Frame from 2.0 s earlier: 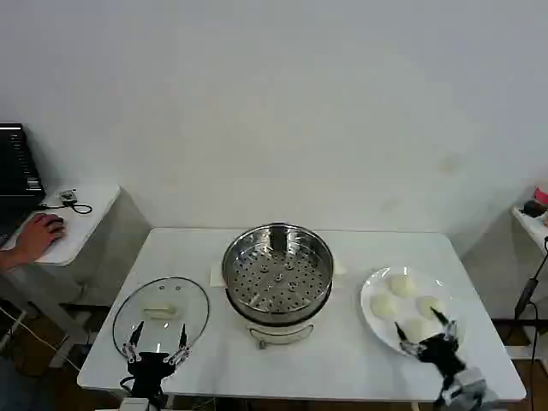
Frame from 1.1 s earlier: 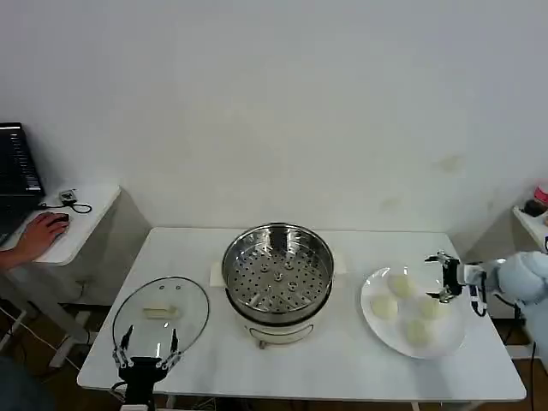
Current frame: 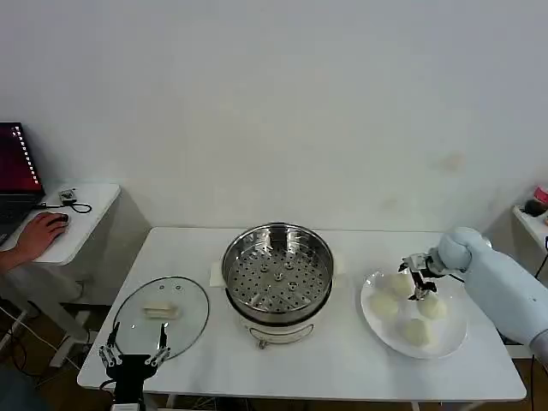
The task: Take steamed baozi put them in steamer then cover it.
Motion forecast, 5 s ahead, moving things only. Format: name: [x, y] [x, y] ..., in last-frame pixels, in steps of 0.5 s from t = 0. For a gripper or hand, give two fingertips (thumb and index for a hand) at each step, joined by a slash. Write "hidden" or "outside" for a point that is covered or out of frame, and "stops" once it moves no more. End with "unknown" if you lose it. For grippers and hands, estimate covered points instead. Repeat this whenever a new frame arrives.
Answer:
white baozi: [402, 285] [403, 280] [391, 261] [353, 224] [310, 222] [273, 242] [273, 249] stops
human hand: [35, 219]/[62, 214] [35, 219]/[62, 214] [35, 219]/[61, 214] [34, 219]/[61, 213] [31, 219]/[56, 213] [27, 219]/[50, 213] stops
robot's left gripper: [125, 319]/[164, 320] [124, 320]/[162, 321] [123, 320]/[162, 321] [124, 314]/[162, 316] [110, 316]/[151, 317] [102, 322]/[143, 322] [102, 321]/[143, 321] [102, 322]/[143, 322] [105, 321]/[146, 321] [126, 312]/[164, 318] [134, 304]/[170, 312]
robot's right gripper: [405, 300]/[397, 276] [405, 297]/[398, 278] [408, 272]/[400, 252] [362, 228]/[352, 207] [296, 237]/[280, 219] [280, 255]/[260, 244] [282, 261]/[262, 251] [285, 259]/[261, 249] [292, 243]/[267, 229] [362, 248]/[343, 225] [403, 301]/[389, 273]

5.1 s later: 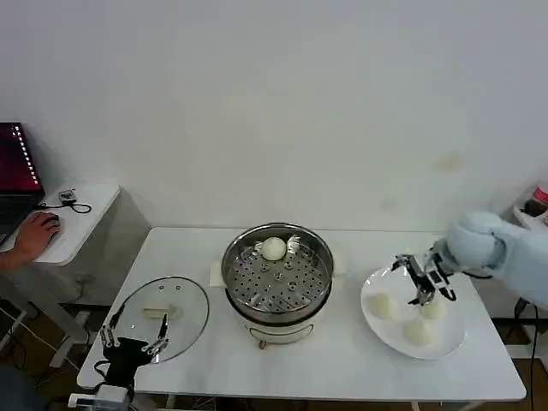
white baozi: [384, 306] [383, 305] [381, 305] [385, 298] [387, 281] [356, 244] [274, 233] [263, 248] [253, 263] [247, 273] [247, 273]
human hand: [27, 219]/[51, 213] [27, 219]/[50, 213] [27, 219]/[50, 213] [27, 219]/[50, 213] [27, 219]/[50, 213] [27, 219]/[50, 213] [27, 219]/[51, 213] [30, 219]/[54, 213] [33, 219]/[58, 213] stops
robot's left gripper: [132, 303]/[168, 311] [124, 305]/[161, 313] [123, 305]/[159, 313] [122, 306]/[159, 313] [124, 304]/[161, 312] [122, 301]/[159, 309] [110, 302]/[148, 308] [105, 301]/[144, 307] [105, 302]/[143, 307] [106, 300]/[144, 306] [113, 295]/[151, 302]
robot's right gripper: [403, 307]/[390, 279] [398, 316]/[388, 289] [384, 319]/[376, 295] [380, 316]/[374, 296] [391, 299]/[384, 278] [352, 248]/[346, 225] [270, 251]/[266, 227] [245, 278]/[242, 255] [246, 287]/[243, 260] [254, 271]/[249, 243] [331, 255]/[321, 226]

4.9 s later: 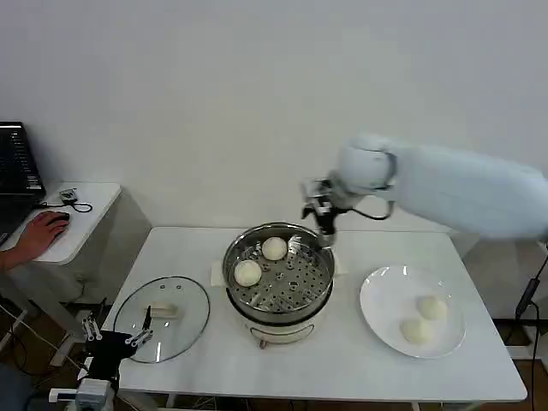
white baozi: [416, 331] [416, 331] [416, 331] [417, 330] [417, 330] [418, 330] [396, 283] [364, 245] [298, 253] [275, 282] [276, 295]
robot's left gripper: [111, 296]/[149, 303] [116, 297]/[154, 304] [116, 302]/[153, 309] [113, 305]/[150, 312] [113, 306]/[150, 312] [113, 306]/[150, 313] [113, 306]/[150, 312] [112, 304]/[149, 311] [101, 309]/[139, 314] [93, 309]/[132, 315] [92, 309]/[131, 314]
robot's right gripper: [313, 253]/[304, 225] [389, 284]/[378, 255] [419, 330]/[407, 301] [422, 344]/[411, 315] [419, 347]/[410, 319] [418, 345]/[411, 323] [413, 309]/[405, 286] [365, 256]/[355, 233] [298, 266]/[282, 246] [283, 299]/[263, 283] [285, 310]/[264, 297]

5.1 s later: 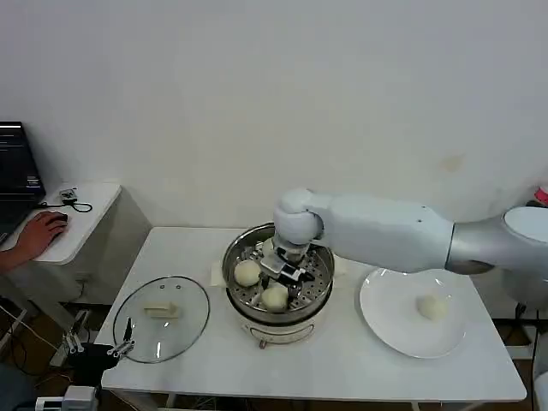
white baozi: [432, 307] [432, 307] [432, 307] [432, 307] [432, 307] [433, 307] [433, 307] [416, 282] [400, 256] [374, 245] [333, 255]
human hand: [34, 219]/[60, 213] [34, 219]/[60, 213] [34, 219]/[60, 213] [34, 219]/[60, 213] [29, 220]/[53, 214] [16, 221]/[36, 217] [3, 223]/[19, 219] outside outside outside outside
robot's left gripper: [92, 309]/[131, 314] [93, 308]/[132, 314] [97, 303]/[135, 309] [106, 298]/[143, 305] [105, 301]/[142, 308] [104, 303]/[141, 310] [102, 304]/[139, 311] [101, 304]/[138, 311] [102, 301]/[139, 308] [101, 297]/[139, 303] [97, 295]/[137, 301]
robot's right gripper: [288, 312]/[262, 296] [289, 301]/[263, 284] [321, 244]/[303, 219] [405, 268]/[393, 241] [438, 311]/[427, 284] [440, 322]/[432, 295] [432, 322]/[425, 296] [431, 320]/[425, 300] [426, 289]/[420, 268] [357, 250]/[351, 227] [302, 263]/[298, 239]

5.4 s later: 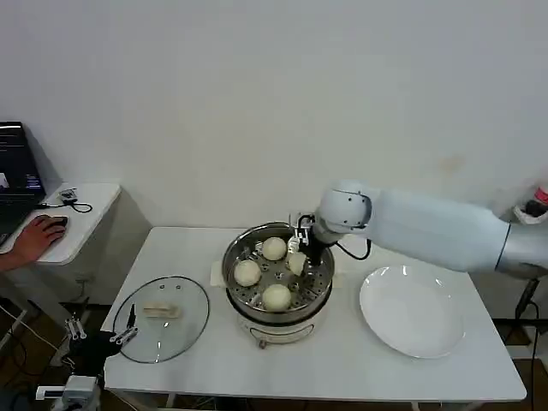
round glass lid: [161, 319] [161, 319] [161, 319] [161, 319] [161, 319] [161, 319] [161, 319] [161, 319] [161, 319] [161, 319] [154, 311]
robot's left gripper: [95, 295]/[134, 301] [94, 295]/[133, 301] [94, 295]/[133, 301] [96, 296]/[136, 302] [98, 297]/[136, 301] [96, 301]/[132, 309] [117, 308]/[136, 325] [139, 302]/[148, 321] [157, 293]/[163, 311] [164, 291]/[164, 291] [161, 289]/[161, 289]
robot's right gripper: [298, 277]/[296, 255] [300, 283]/[298, 262] [300, 284]/[299, 257] [297, 269]/[296, 241] [289, 221]/[300, 191] [333, 209]/[362, 192] [420, 274]/[454, 270] [438, 300]/[474, 299] [445, 314]/[482, 314] [446, 321]/[483, 321] [443, 321]/[481, 320]

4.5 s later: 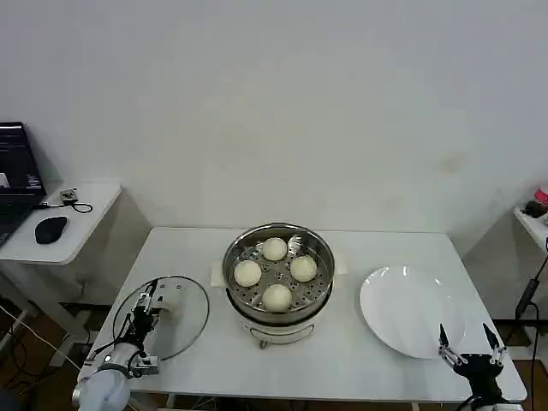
round glass lid: [161, 319] [154, 311] [167, 292] [184, 270] [202, 248] [248, 257] [268, 262] [276, 266] stops
robot's left gripper: [164, 291]/[164, 291] [161, 289]/[161, 289] [143, 273]/[143, 273] [143, 235]/[143, 235] [194, 220]/[194, 220] [249, 229]/[249, 229] [278, 231]/[278, 231] [282, 237]/[282, 237] [286, 239]/[286, 239] [286, 230]/[286, 252] [282, 232]/[285, 254]
robot's right gripper: [446, 321]/[483, 321] [443, 321]/[481, 320] [436, 319]/[472, 317] [423, 316]/[458, 312] [406, 314]/[438, 308] [393, 318]/[424, 311] [385, 323]/[414, 315] [382, 325]/[412, 316] [381, 327]/[410, 319] [378, 327]/[407, 319] [375, 329]/[404, 320]

